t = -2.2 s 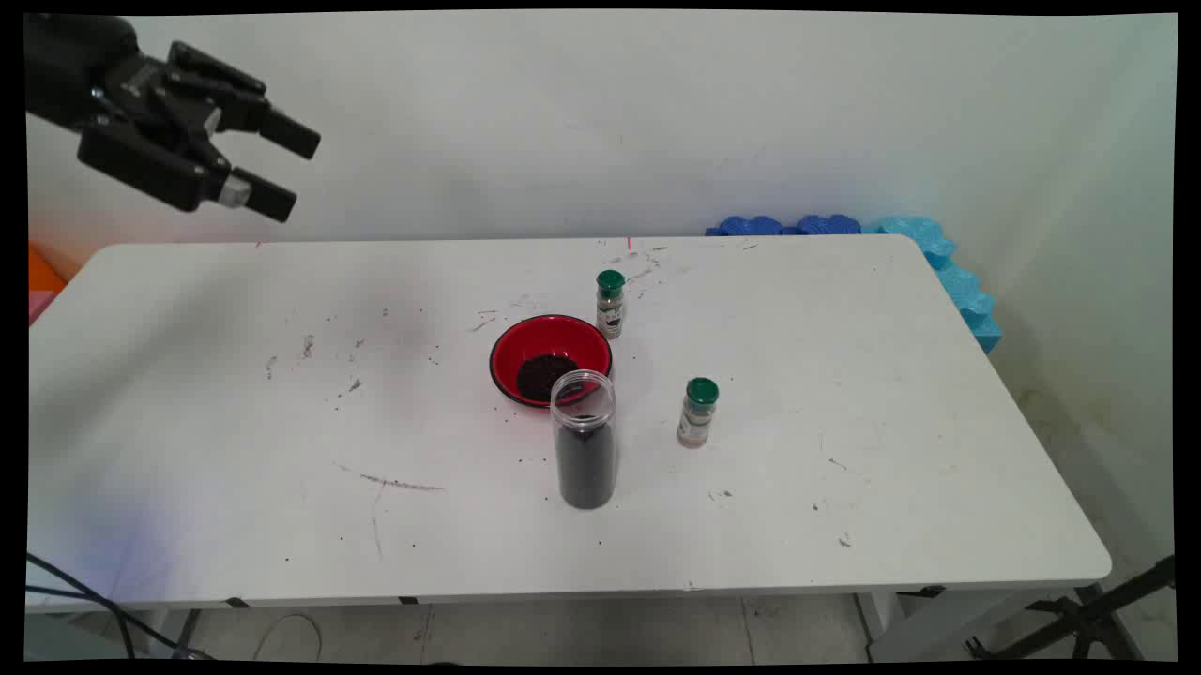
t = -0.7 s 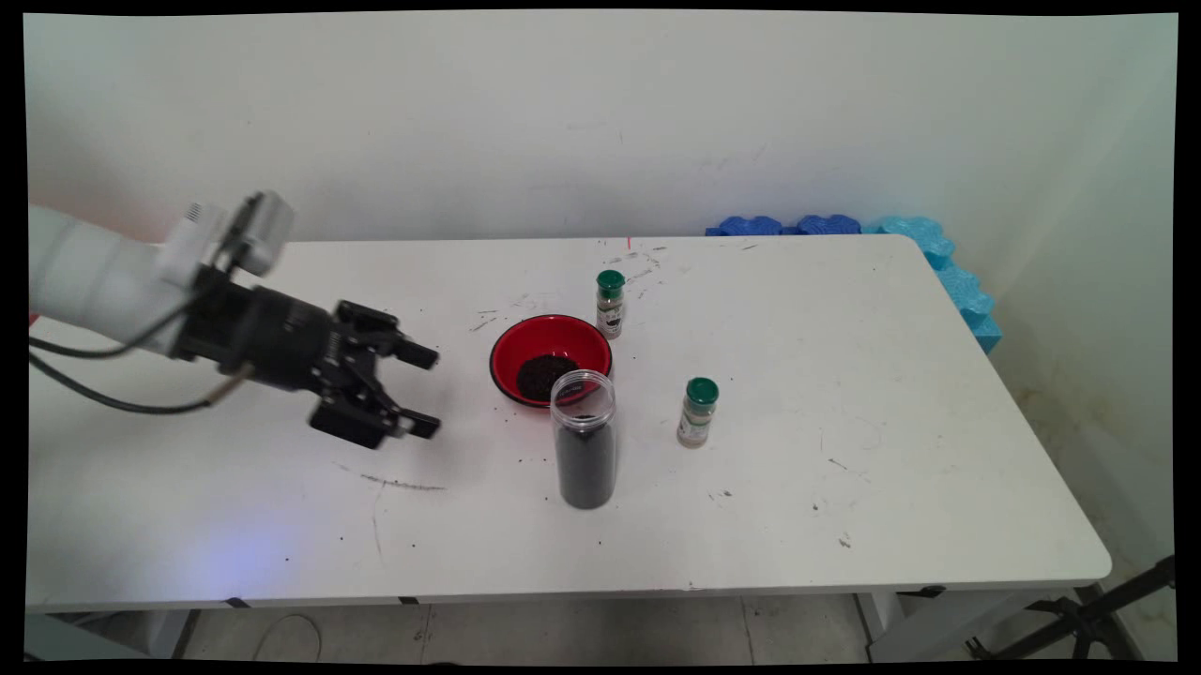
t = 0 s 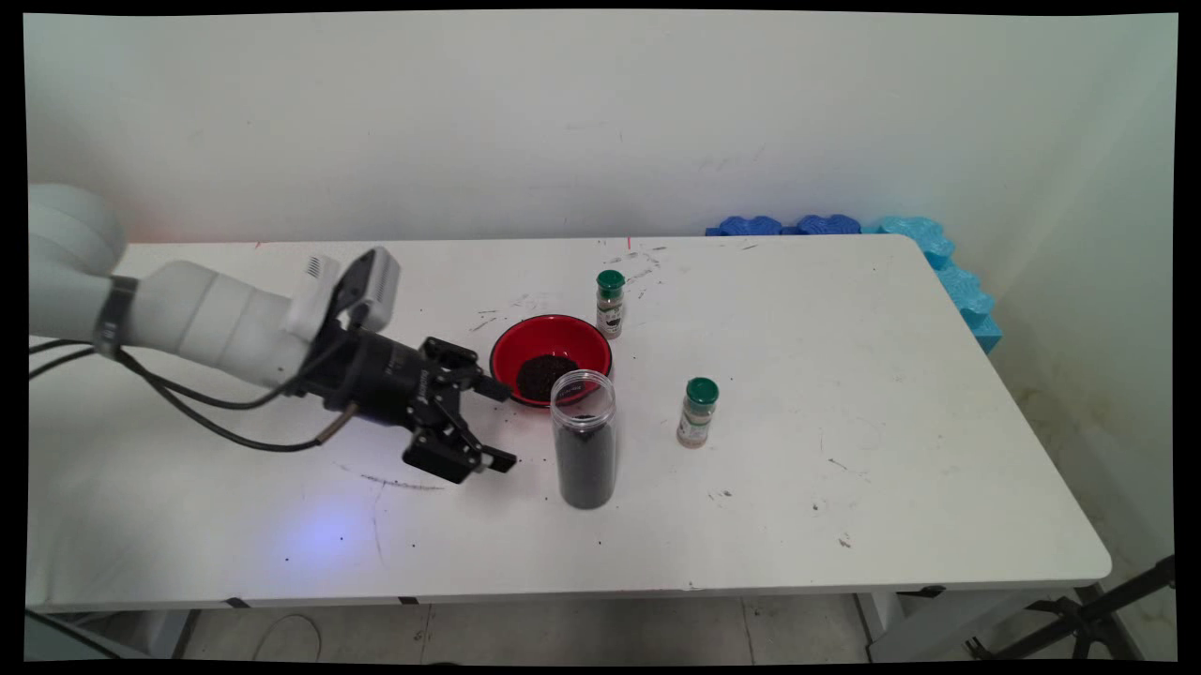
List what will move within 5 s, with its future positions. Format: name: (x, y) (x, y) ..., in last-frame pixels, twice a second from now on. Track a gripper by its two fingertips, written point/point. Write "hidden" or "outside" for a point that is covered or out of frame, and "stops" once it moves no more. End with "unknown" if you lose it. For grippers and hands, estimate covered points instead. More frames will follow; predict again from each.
clear jar with dark grains: (584, 441) (584, 441) (584, 441) (584, 441) (573, 423) (559, 401) (546, 379) (514, 349) (510, 326) (520, 321) (539, 333)
robot gripper: (512, 463)/(505, 394) (547, 469)/(544, 398) (570, 472)/(568, 401) (585, 471)/(583, 401) (578, 449)/(576, 386) (567, 421)/(564, 368) (555, 394)/(552, 349) (526, 350)/(522, 318) (524, 316)/(519, 300) (538, 304)/(529, 304) (555, 307)/(539, 318)

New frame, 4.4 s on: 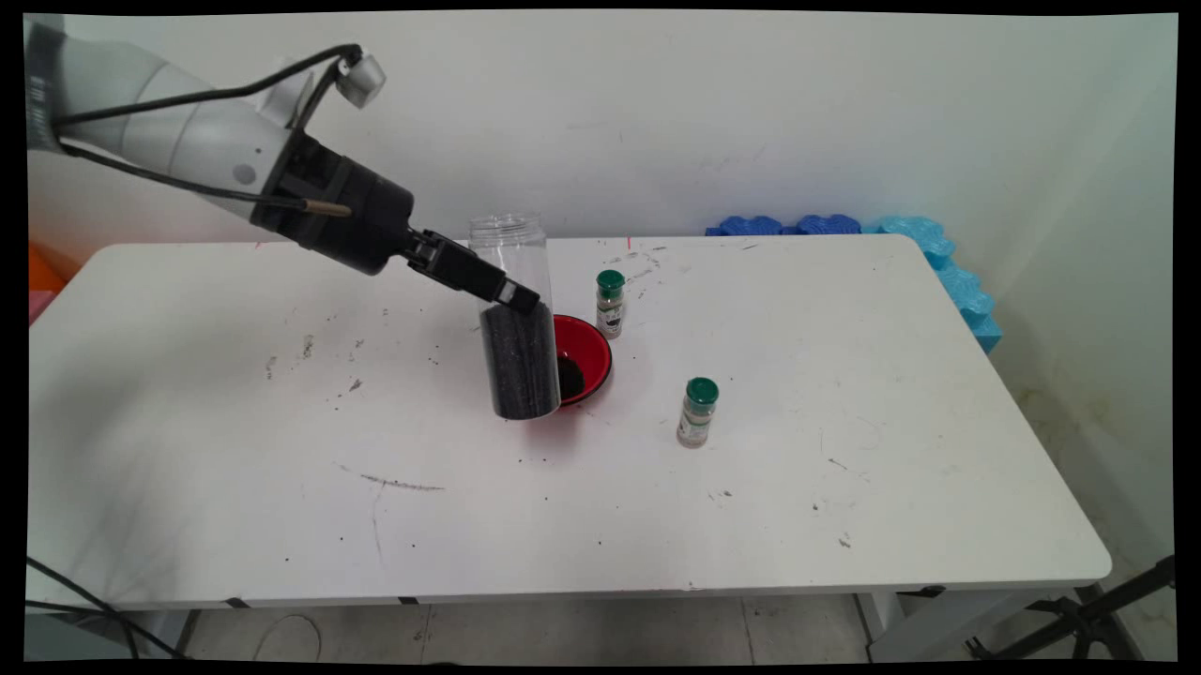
clear jar with dark grains: (516, 319) (535, 331) (555, 342) (581, 350) (600, 341) (614, 322) (622, 316) (625, 307) (622, 303) stops
robot gripper: (535, 304)/(527, 302) (552, 307)/(537, 315) (570, 308)/(547, 328) (590, 299)/(556, 338) (606, 291)/(570, 345) (614, 279)/(583, 339) (619, 275)/(594, 337) (617, 270)/(598, 332) (612, 268)/(596, 329) stops

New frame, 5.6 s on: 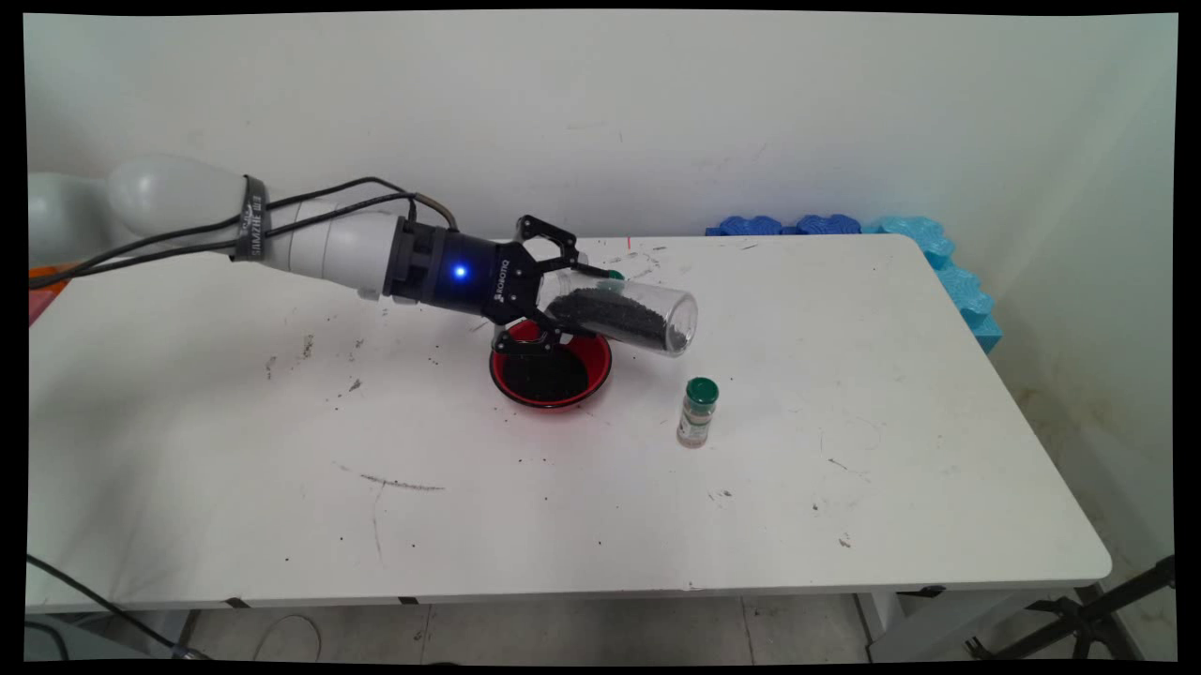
clear jar with dark grains: (616, 309) (612, 302) (609, 295) (603, 283) (594, 267) (585, 264) (579, 277) (577, 283) (580, 284) (582, 288) (589, 334)
robot gripper: (612, 274)/(591, 336) (611, 263)/(590, 315) (610, 252)/(588, 293) (609, 246)/(589, 273) (607, 245)/(593, 253) (602, 257)/(593, 242) (595, 281)/(587, 247) (592, 294)/(585, 252) (595, 296)/(587, 254) (597, 301)/(590, 258) (604, 349)/(597, 304)

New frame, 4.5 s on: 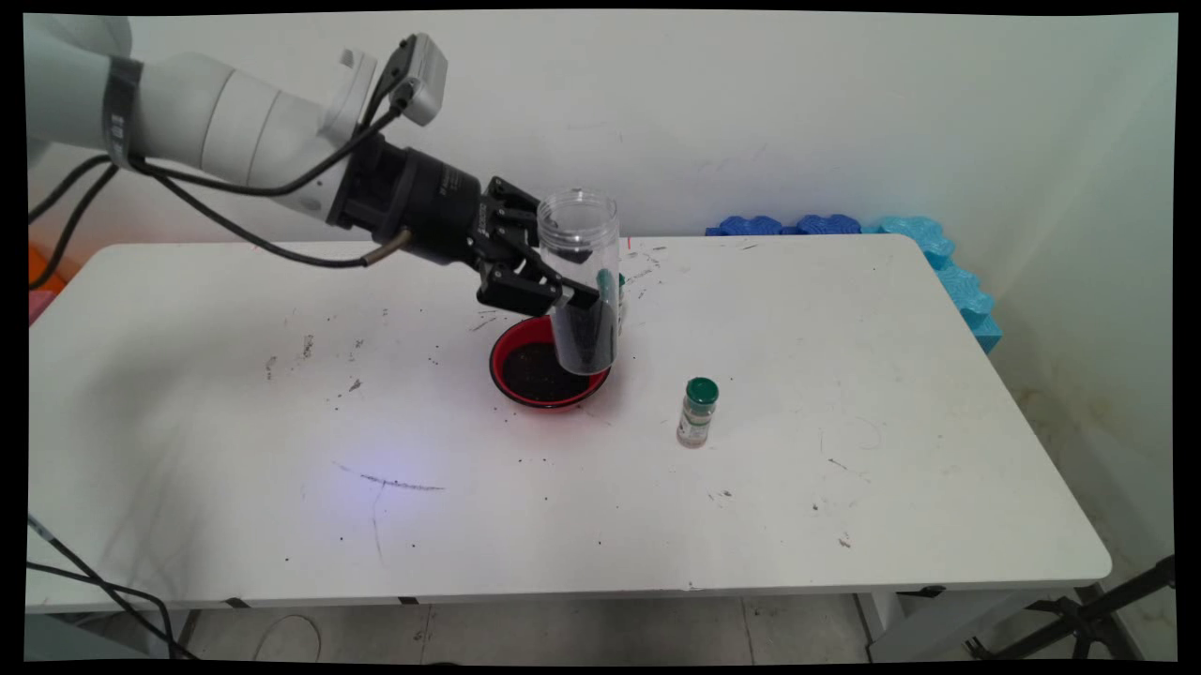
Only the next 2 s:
clear jar with dark grains: (582, 285) (588, 331) (595, 377) (600, 417) (600, 433)
robot gripper: (597, 298)/(589, 255) (603, 346)/(597, 301) (610, 393)/(604, 347) (616, 434)/(610, 387) (617, 450)/(611, 403)

